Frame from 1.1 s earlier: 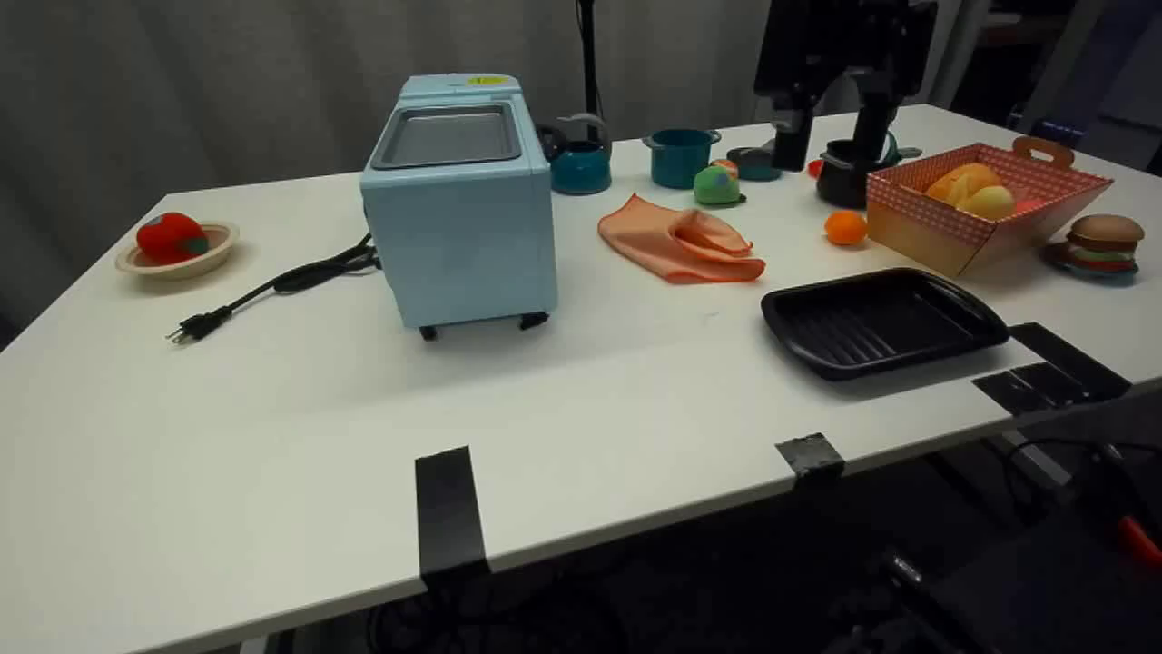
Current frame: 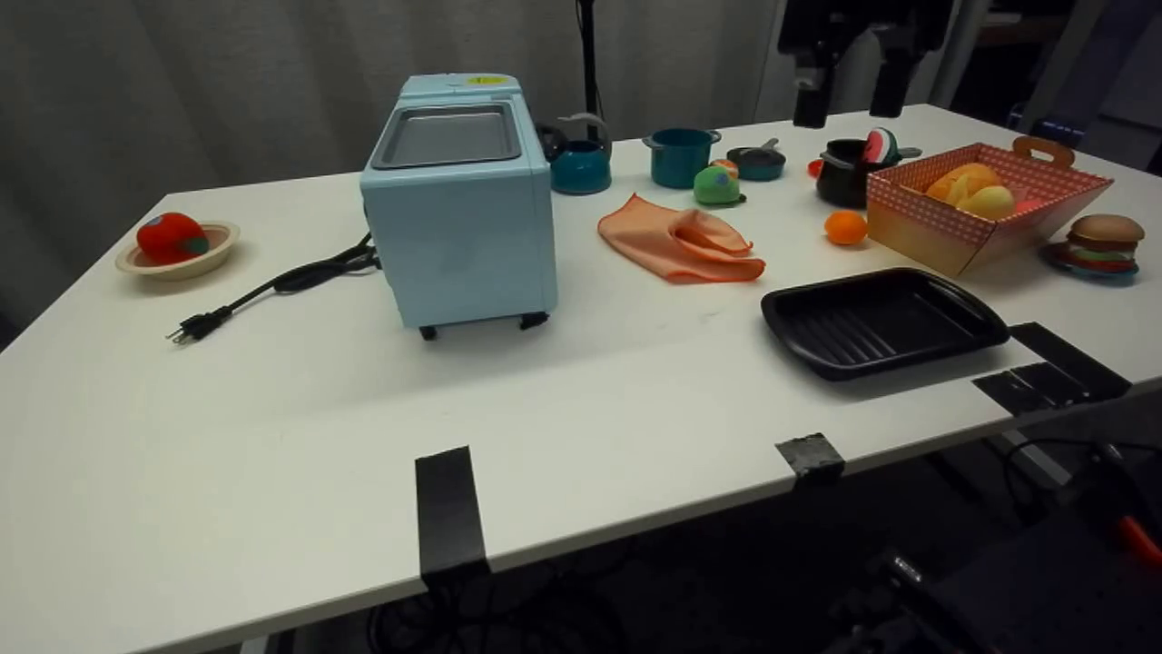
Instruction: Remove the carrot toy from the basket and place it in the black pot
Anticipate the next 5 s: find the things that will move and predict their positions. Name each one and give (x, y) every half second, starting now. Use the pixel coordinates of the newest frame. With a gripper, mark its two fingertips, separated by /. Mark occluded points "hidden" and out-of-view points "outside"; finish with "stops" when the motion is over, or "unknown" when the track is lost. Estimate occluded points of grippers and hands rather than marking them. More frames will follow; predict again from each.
orange plush carrot toy: (951, 189) (951, 189) (951, 189) (951, 189) (951, 189) (951, 189) (951, 189) (951, 189) (951, 189) (948, 184) (948, 151)
black robot gripper: (808, 125)/(882, 116) outside outside outside (958, 39)/(1038, 46) (950, 52)/(1030, 60) (939, 104)/(1017, 114) (944, 156)/(1016, 160) (946, 185)/(1006, 185) (946, 177)/(981, 172) (955, 133)/(981, 127)

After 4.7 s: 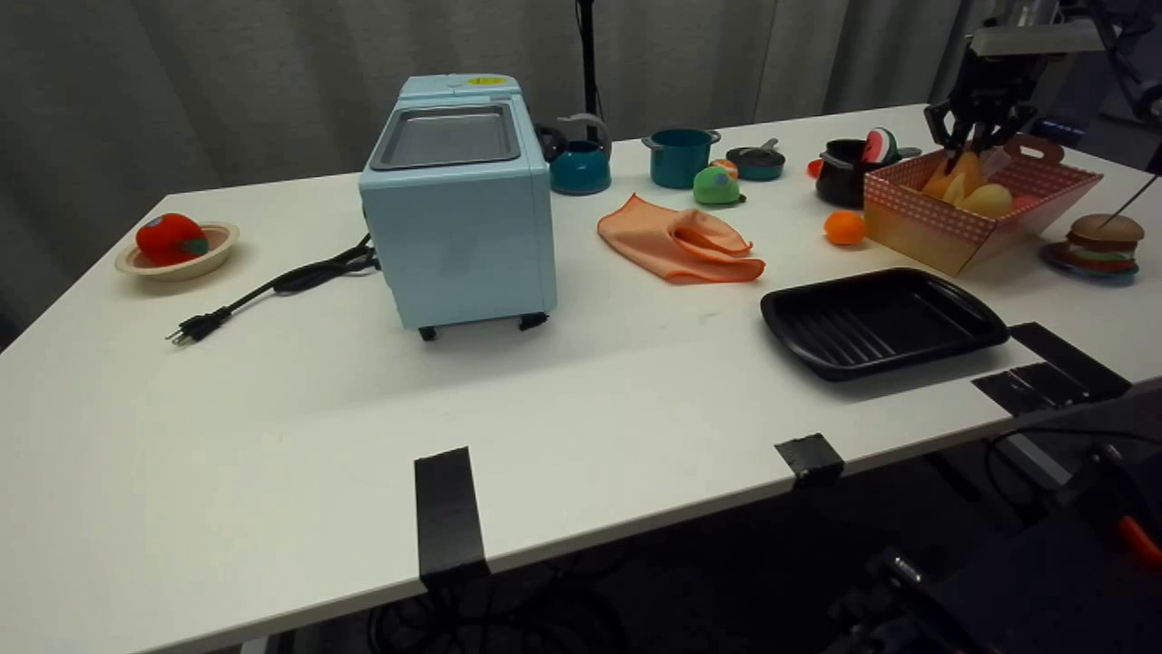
orange plush carrot toy: (946, 182) (949, 136) (923, 73) (898, 66) (876, 97) (859, 122) stops
black robot gripper: (948, 173)/(973, 167) (958, 113)/(985, 108) (936, 49)/(962, 45) (912, 43)/(937, 39) (888, 74)/(913, 71) (872, 100)/(898, 98) (882, 102)/(921, 104) (891, 104)/(944, 111) (910, 109)/(977, 120) (926, 121)/(1000, 131) (928, 124)/(1002, 133)

